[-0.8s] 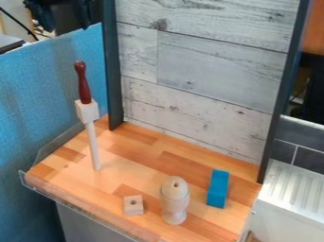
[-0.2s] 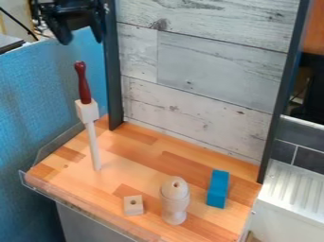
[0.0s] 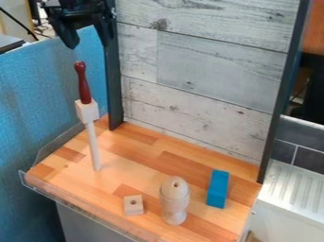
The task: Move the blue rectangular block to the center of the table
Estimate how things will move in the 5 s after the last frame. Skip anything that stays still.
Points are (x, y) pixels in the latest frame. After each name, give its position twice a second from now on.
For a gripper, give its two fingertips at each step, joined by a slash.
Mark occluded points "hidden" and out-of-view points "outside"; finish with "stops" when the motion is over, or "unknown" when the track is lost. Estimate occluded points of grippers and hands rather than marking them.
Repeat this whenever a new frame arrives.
blue rectangular block: (218, 189) (218, 189) (218, 189) (218, 189) (218, 189) (218, 189) (218, 189) (217, 189) (217, 189) (201, 164) (185, 140)
black robot gripper: (73, 48)/(106, 45) (103, 65)/(137, 67) (139, 95)/(173, 98) (176, 124)/(209, 130) (187, 148)/(220, 154) (201, 169)/(234, 176) (204, 181)/(237, 189) (205, 184)/(233, 190) (206, 187)/(228, 190) (192, 163)/(214, 167) (178, 138)/(200, 143)

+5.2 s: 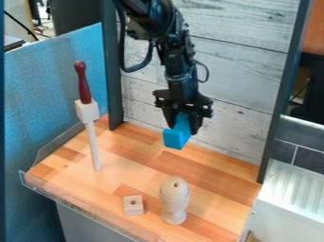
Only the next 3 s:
blue rectangular block: (179, 130) (158, 139) (142, 161) (141, 166) stops
black robot gripper: (172, 128)/(194, 134) (152, 134)/(172, 141) (138, 156)/(155, 163) (136, 160)/(155, 168) (144, 154)/(169, 163) (162, 147)/(188, 157) (163, 147)/(188, 157)

